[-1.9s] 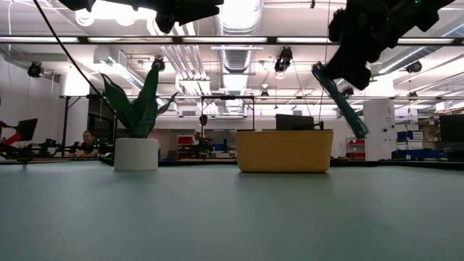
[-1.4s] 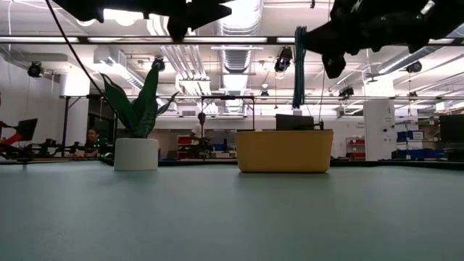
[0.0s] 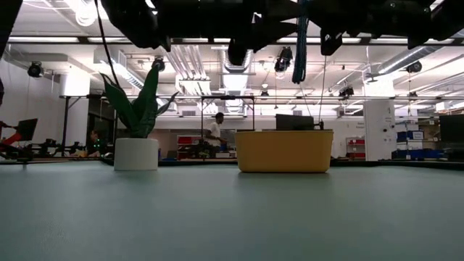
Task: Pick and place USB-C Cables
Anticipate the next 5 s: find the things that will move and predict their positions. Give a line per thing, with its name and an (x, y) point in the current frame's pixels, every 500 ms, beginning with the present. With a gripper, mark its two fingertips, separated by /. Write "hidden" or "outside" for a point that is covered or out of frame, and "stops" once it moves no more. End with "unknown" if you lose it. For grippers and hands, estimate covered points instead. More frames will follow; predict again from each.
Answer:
bundle of blue USB-C cables: (302, 41) (302, 41) (301, 38) (301, 38) (301, 38) (295, 50) (273, 62) (266, 59) (268, 59) (286, 63) (282, 91)
robot's left gripper: (293, 23)/(300, 8) (289, 33)/(297, 20) (292, 27)/(299, 14) (302, 31)/(309, 19) (304, 26)/(304, 25) (300, 41)/(301, 39) (276, 60)/(277, 59) (266, 58)/(267, 57) (269, 57)/(270, 57) (287, 63)/(287, 63) (282, 99)/(282, 99)
robot's right gripper: (303, 7)/(302, 8) (303, 7)/(302, 8) (303, 3)/(302, 4) (303, 2)/(302, 4) (303, 4)/(302, 6) outside/(302, 5) outside outside outside outside outside

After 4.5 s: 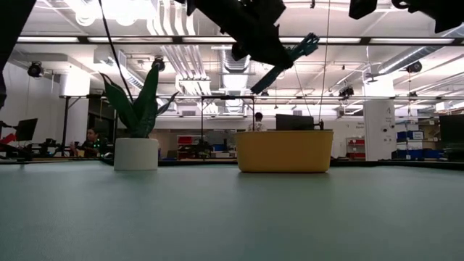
bundle of blue USB-C cables: (286, 63) (282, 91) (274, 104) (274, 106) (279, 109) (283, 113) (281, 122) (283, 123) hidden hidden hidden
robot's left gripper: (287, 63)/(287, 63) (282, 99)/(282, 99) (276, 103)/(277, 103) (278, 104)/(279, 104) (286, 103)/(287, 103) (288, 114)/(288, 114) (285, 120)/(285, 121) (285, 123)/(286, 123) (284, 124)/(286, 124) (285, 124)/(286, 124) (283, 61)/(284, 60)

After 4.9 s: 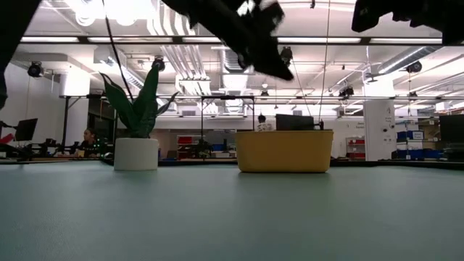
robot's left gripper: (289, 79)/(290, 78) (226, 18)/(225, 16) (160, 5)/(159, 2) (133, 24)/(130, 21) (118, 36)/(115, 34) (119, 38)/(116, 35) (121, 46)/(118, 43) (123, 53)/(120, 51) (125, 60)/(122, 58) (126, 67)/(123, 65) (127, 72)/(124, 70)
robot's right gripper: outside outside outside (374, 18)/(364, 23) (367, 53)/(363, 55) (366, 59)/(366, 59) (363, 65)/(363, 65) stops

